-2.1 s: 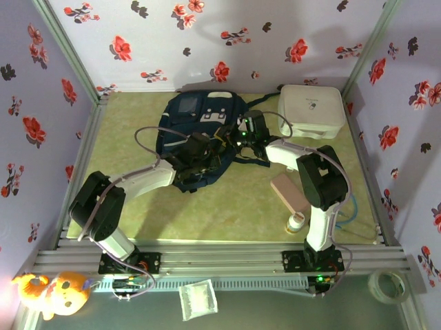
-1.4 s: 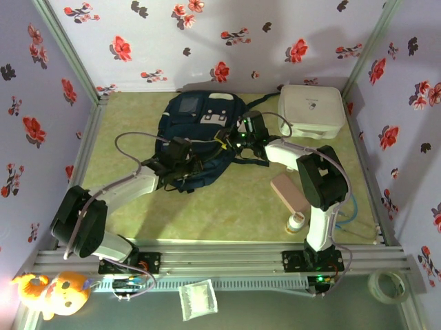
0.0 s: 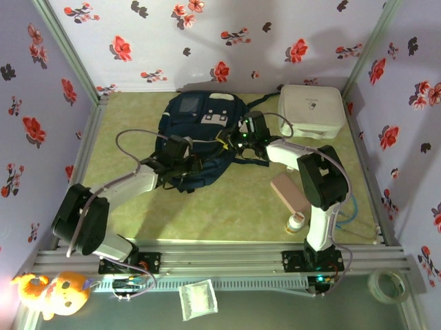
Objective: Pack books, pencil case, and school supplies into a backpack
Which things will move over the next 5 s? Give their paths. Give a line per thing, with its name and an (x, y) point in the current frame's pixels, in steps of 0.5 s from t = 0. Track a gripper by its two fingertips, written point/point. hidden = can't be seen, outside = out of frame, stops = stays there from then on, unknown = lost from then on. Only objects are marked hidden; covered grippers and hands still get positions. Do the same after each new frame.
navy blue backpack: (203, 138) (207, 137) (210, 138) stops
left gripper: (201, 163)/(201, 166) (191, 164)/(191, 166) (203, 164)/(203, 167) (212, 166)/(212, 168) (190, 164)/(190, 167) (184, 162)/(184, 164) (181, 158)/(180, 161) (184, 159)/(183, 162) (182, 159)/(181, 161) (180, 153)/(178, 156) (177, 148)/(176, 151)
right gripper: (216, 136)/(216, 139) (223, 135)/(227, 144) (228, 138)/(236, 152) (232, 142)/(236, 152) (232, 140)/(237, 151) (232, 139)/(236, 148) (231, 137)/(236, 148) (230, 140)/(236, 153) (228, 142)/(232, 151) stops

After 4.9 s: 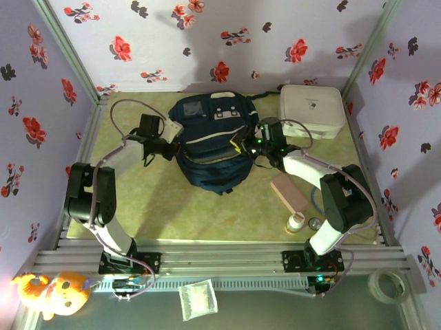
navy blue backpack: (214, 139) (203, 138) (200, 138) (197, 138) stops
pink pencil case: (290, 194) (290, 194) (290, 194) (290, 194) (285, 194) (273, 192) (268, 187) (267, 181) (265, 175) (263, 170) (262, 166)
left gripper: (179, 148)/(178, 151) (170, 151)/(169, 154) (162, 144)/(164, 152) (155, 137)/(158, 150) (154, 131)/(158, 147) (163, 128)/(166, 144) (177, 133)/(178, 147) (195, 142)/(192, 154) (213, 152)/(207, 161) (220, 156)/(213, 163) (217, 155)/(215, 158)
right gripper: (230, 140)/(234, 149) (220, 135)/(225, 144) (242, 152)/(251, 162) (265, 169)/(277, 180) (273, 180)/(288, 190) (260, 185)/(277, 190) (255, 184)/(272, 188) (254, 181)/(271, 184) (253, 177)/(270, 180) (252, 173)/(269, 176) (250, 170)/(267, 173)

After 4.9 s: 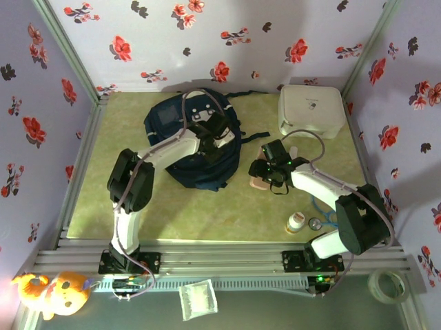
navy blue backpack: (196, 138) (199, 141) (204, 144) (211, 145) (215, 145) stops
pink pencil case: (263, 168) (260, 160) (249, 151) (231, 141) (225, 138) hidden hidden hidden hidden hidden hidden
left gripper: (218, 157)/(216, 160) (214, 146)/(211, 149) (214, 137)/(211, 140) (220, 131)/(218, 134) (223, 129)/(220, 131) (223, 129)/(221, 131) (223, 129)/(221, 132) (223, 129)/(222, 132) (225, 129)/(223, 132) (226, 128)/(225, 132) (231, 118)/(228, 134)
right gripper: (251, 171)/(268, 175) (248, 164)/(265, 169) (238, 155)/(254, 160) (224, 144)/(236, 151) (222, 138)/(229, 148) (222, 139)/(227, 149) (218, 139)/(222, 149) (219, 140)/(223, 150) (226, 138)/(228, 146) (234, 136)/(234, 142) (262, 132)/(271, 143)

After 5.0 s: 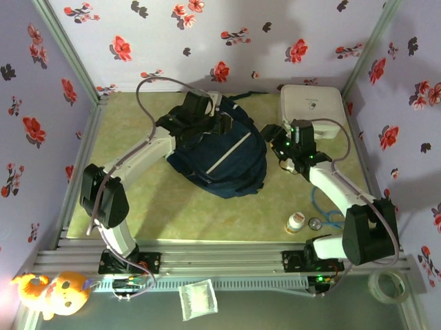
navy blue backpack: (215, 145) (214, 145) (214, 145) (214, 145) (212, 141) (211, 138) (213, 137) (213, 135) stops
left gripper: (231, 118)/(228, 134) (188, 137)/(192, 148) (189, 151)/(191, 164) (192, 153)/(192, 167) (192, 151)/(193, 158) (193, 148)/(194, 151) (195, 143)/(196, 146) (196, 141)/(197, 144) stops
right gripper: (262, 132)/(271, 143) (244, 138)/(255, 148) (240, 143)/(251, 153) (237, 148)/(247, 155) (236, 141)/(246, 149) (224, 145)/(233, 154) (206, 160)/(213, 168) (204, 162)/(210, 168) (202, 160)/(207, 167) (198, 158)/(204, 165) (198, 159)/(202, 164)

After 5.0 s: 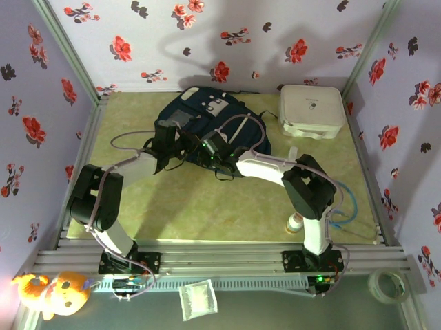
left gripper: (198, 140)/(198, 142) (200, 139)/(199, 142) (202, 138)/(201, 141) (205, 136)/(204, 139) (207, 137)/(206, 140) (207, 138)/(207, 141) (207, 138)/(206, 141) (205, 140)/(205, 143) (200, 144)/(199, 146) (197, 144)/(196, 146) (194, 144)/(193, 146)
right gripper: (198, 159)/(202, 164) (199, 161)/(202, 164) (201, 160)/(204, 163) (204, 159)/(206, 161) (210, 161)/(212, 164) (220, 164)/(222, 167) (224, 165)/(225, 168) (227, 167)/(229, 170) (231, 167)/(232, 172) (221, 163)/(223, 169) (212, 159)/(215, 166)

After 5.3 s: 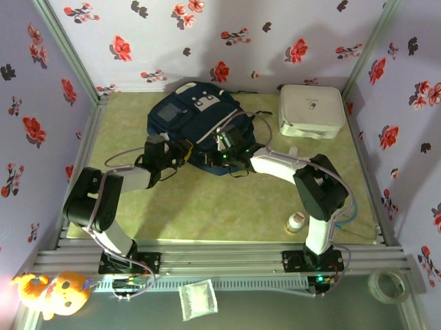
navy blue backpack: (203, 127) (204, 127) (204, 127) (204, 127) (204, 127) (204, 127) (203, 128) (202, 128) (200, 130) (195, 131) (193, 133)
left gripper: (192, 144)/(192, 146) (195, 144)/(194, 147) (197, 143)/(196, 146) (197, 143)/(196, 146) (197, 143)/(196, 146) (196, 143)/(196, 146) (194, 143)/(193, 146) (192, 143)/(192, 146) (182, 142)/(182, 145) (172, 142)/(170, 149) (176, 144)/(172, 158)
right gripper: (206, 157)/(209, 164) (210, 158)/(213, 164) (210, 156)/(213, 162) (211, 157)/(213, 161) (215, 158)/(216, 161) (225, 157)/(226, 159) (226, 156)/(226, 159) (229, 153)/(230, 156) (220, 149)/(222, 153) (199, 150)/(203, 157) (191, 152)/(197, 159)

